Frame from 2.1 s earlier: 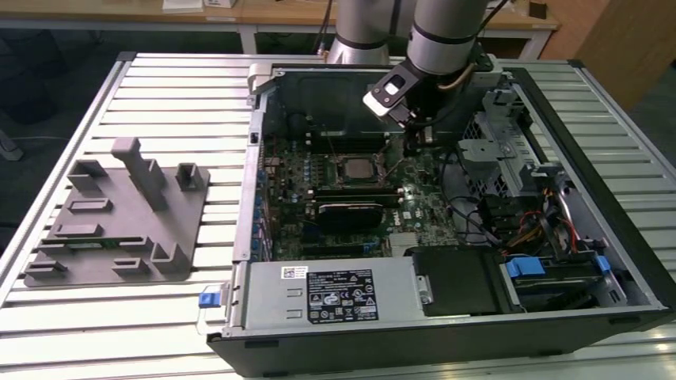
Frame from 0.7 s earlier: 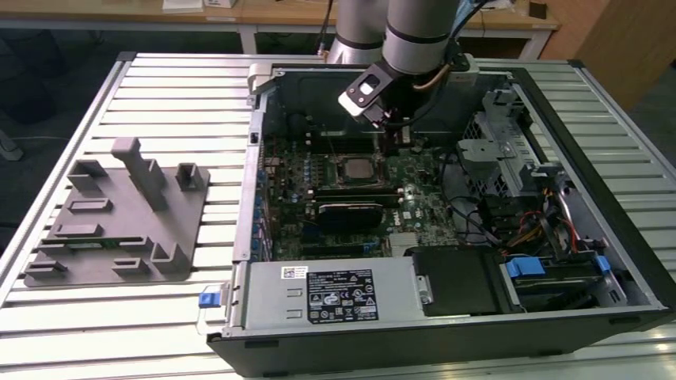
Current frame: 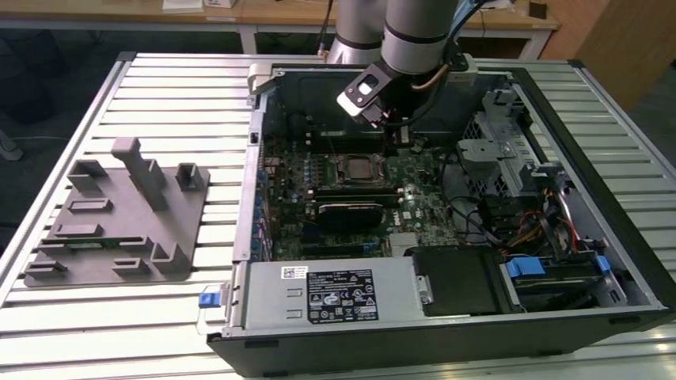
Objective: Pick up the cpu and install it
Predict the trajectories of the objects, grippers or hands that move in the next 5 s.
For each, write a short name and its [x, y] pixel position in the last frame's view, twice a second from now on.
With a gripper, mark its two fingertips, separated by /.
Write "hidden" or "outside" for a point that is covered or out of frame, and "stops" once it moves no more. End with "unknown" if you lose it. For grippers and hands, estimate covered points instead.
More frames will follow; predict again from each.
gripper: [388, 154]/[388, 154] [386, 155]/[386, 154] [381, 155]/[381, 155] [379, 156]/[379, 155] [378, 157]/[378, 156] [373, 158]/[373, 158] [369, 160]/[369, 160] stops

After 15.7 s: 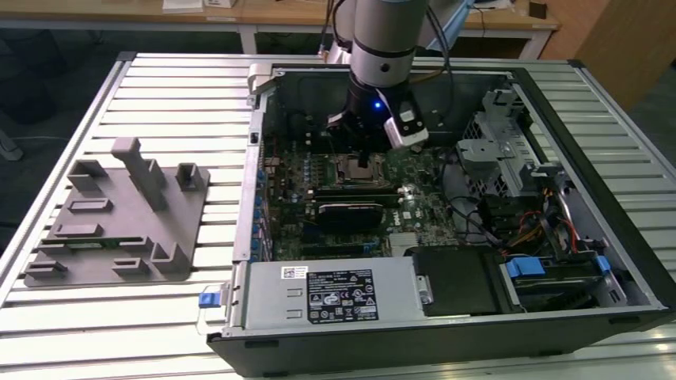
gripper: [362, 164]/[361, 164] [362, 164]/[361, 164] [359, 165]/[359, 165] [356, 166]/[355, 166] [352, 166]/[352, 166] [352, 167]/[352, 167] [350, 168]/[350, 168] [347, 169]/[347, 169] stops

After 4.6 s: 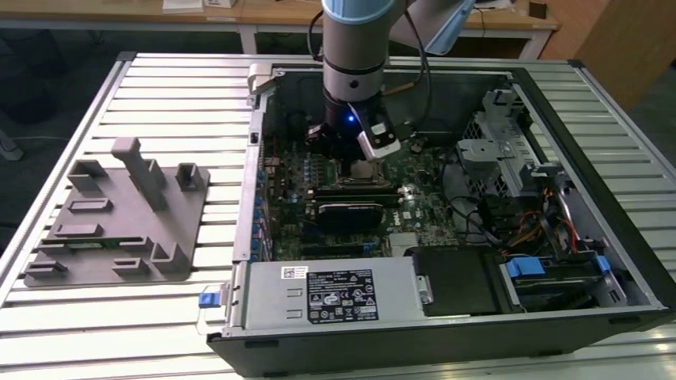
gripper: [345, 171]/[345, 171] [344, 172]/[344, 172] [344, 172]/[344, 172] [344, 172]/[344, 172] [344, 172]/[344, 172] [344, 172]/[344, 172] [344, 170]/[344, 170] [345, 166]/[344, 166] [345, 160]/[345, 160] [346, 156]/[345, 156] [346, 153]/[346, 153]

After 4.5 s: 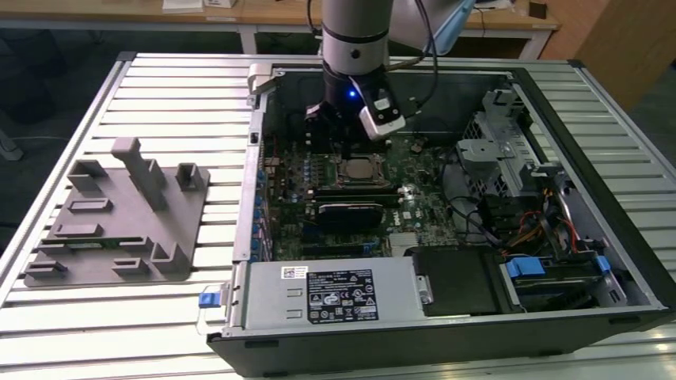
gripper: [346, 156]/[345, 156] [346, 153]/[346, 153] [346, 151]/[346, 151] [348, 151]/[347, 151] [354, 151]/[353, 151] [360, 151]/[360, 151] [364, 151]/[364, 150] [365, 150]/[364, 150] [365, 150]/[364, 150] [365, 150]/[364, 150] [359, 151]/[359, 151]

